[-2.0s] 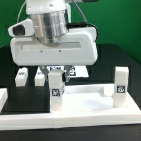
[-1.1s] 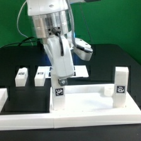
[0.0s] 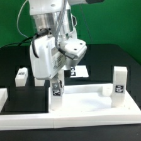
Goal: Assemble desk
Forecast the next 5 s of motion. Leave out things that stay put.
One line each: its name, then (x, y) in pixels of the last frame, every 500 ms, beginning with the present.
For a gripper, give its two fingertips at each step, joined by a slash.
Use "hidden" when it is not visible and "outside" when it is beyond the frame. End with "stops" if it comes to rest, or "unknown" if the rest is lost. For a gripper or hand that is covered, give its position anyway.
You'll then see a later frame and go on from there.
white desk top: (88, 100) (88, 100) (88, 100) (88, 100) (88, 100) (88, 100) (88, 100) (88, 100) (88, 100) (84, 99) (81, 97)
white desk leg: (57, 90) (57, 90) (57, 90) (57, 90) (57, 90) (57, 90) (57, 89) (57, 89) (57, 89) (56, 90) (61, 89)
white desk leg: (119, 87) (119, 87) (119, 87) (119, 87) (119, 87) (119, 87) (119, 87) (119, 87) (119, 87) (116, 85) (113, 80)
gripper: (66, 78)/(60, 86) (77, 65)/(71, 74) (83, 64)/(79, 72) (88, 64)/(86, 73) (85, 73)/(85, 81) (87, 85)/(89, 92) (88, 86)/(89, 91) (88, 88)/(89, 89) (88, 88)/(89, 89) (84, 87)/(85, 88) (71, 85)/(73, 85)

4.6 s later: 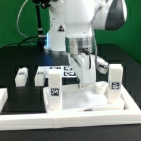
white desk top: (83, 99) (80, 97) (82, 95) (89, 96) (87, 95) (80, 95) (77, 96) (79, 98) (82, 99) (89, 100) (89, 101)
white desk leg: (55, 90) (63, 89) (84, 88) (108, 86) (114, 81) (109, 76) (106, 73) (106, 73) (107, 74) (110, 74) (110, 75)
white desk leg: (115, 84) (112, 79) (109, 71) (103, 67) (88, 65) (68, 66) (55, 70) (54, 73) (55, 74) (58, 76) (57, 77)
gripper: (80, 87)/(81, 87) (71, 85)/(73, 85) (65, 84)/(67, 84) (66, 90)/(68, 90) (61, 92)/(63, 92) (63, 98)/(64, 97) (70, 100)/(71, 99) (75, 104)/(75, 103) (85, 106)/(85, 105) (88, 108)/(88, 107) (88, 113)/(87, 103)

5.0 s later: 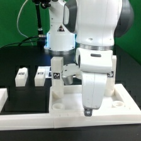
gripper: (88, 113)/(87, 103) (87, 114)/(86, 102) (67, 86)/(70, 76) (59, 80)/(70, 71) (27, 63)/(47, 57) (20, 63)/(44, 59) (8, 64)/(29, 62) (14, 66)/(30, 67) (18, 65)/(31, 64) (21, 62)/(33, 62) (22, 68)/(36, 71)

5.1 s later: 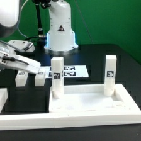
white desk leg: (40, 77) (40, 77) (40, 77) (40, 77) (40, 77) (40, 77) (41, 77) (42, 77) (43, 76) (44, 63) (52, 49)
gripper: (22, 69)/(35, 71) (24, 68)/(38, 73) (24, 68)/(38, 72) (27, 68)/(41, 72) (30, 72)/(44, 77) (31, 75)/(44, 80) (30, 76)/(44, 81) (34, 77)/(40, 79) (34, 77)/(40, 79) (32, 61)/(38, 63) (36, 50)/(42, 51)

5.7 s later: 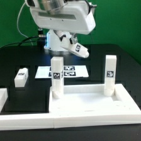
white desk leg: (75, 48) (89, 51) (103, 55) (116, 58) (120, 63) (120, 72) (120, 77) (123, 81) (121, 81) (121, 84) (120, 85)
gripper: (65, 42)/(73, 43) (72, 37)/(82, 38) (86, 41)/(96, 41) (114, 39)/(126, 38) (112, 49)/(124, 47) (114, 54)/(126, 53) (114, 59)/(126, 59) (117, 63)/(129, 63) (116, 64)/(127, 63) (116, 67)/(127, 66) (115, 67)/(127, 67)

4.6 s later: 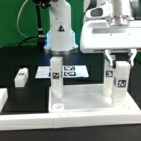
white desk leg: (121, 84) (120, 85) (120, 87) (120, 87) (120, 87) (120, 87) (120, 87) (120, 87) (121, 88) (122, 88) (123, 87)
gripper: (116, 67)/(127, 67) (116, 67)/(127, 67) (109, 67)/(133, 67) (108, 67)/(132, 67) (103, 59)/(130, 58) (105, 68)/(132, 68) (110, 73)/(136, 74) (117, 73)/(129, 74) (111, 75)/(122, 77) (117, 75)/(122, 77) (114, 74)/(125, 79)

